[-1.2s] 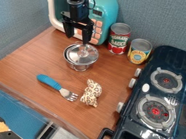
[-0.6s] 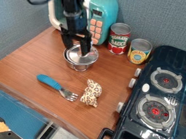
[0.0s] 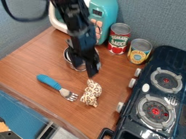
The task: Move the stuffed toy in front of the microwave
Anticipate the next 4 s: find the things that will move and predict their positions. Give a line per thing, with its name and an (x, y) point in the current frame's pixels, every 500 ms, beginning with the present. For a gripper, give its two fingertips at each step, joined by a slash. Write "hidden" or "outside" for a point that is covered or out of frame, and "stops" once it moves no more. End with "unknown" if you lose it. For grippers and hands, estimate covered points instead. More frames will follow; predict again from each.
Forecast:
leopard print stuffed toy: (91, 93) (91, 93) (89, 93) (87, 91) (79, 77) (59, 50) (46, 41) (48, 42) (50, 43)
black robot gripper: (76, 68)/(91, 77) (85, 85)/(97, 98) (85, 89)/(94, 101) (85, 89)/(93, 99) (76, 76)/(85, 84) (55, 48)/(66, 54) (41, 42)/(53, 46) (42, 43)/(55, 48) (42, 44)/(57, 49)

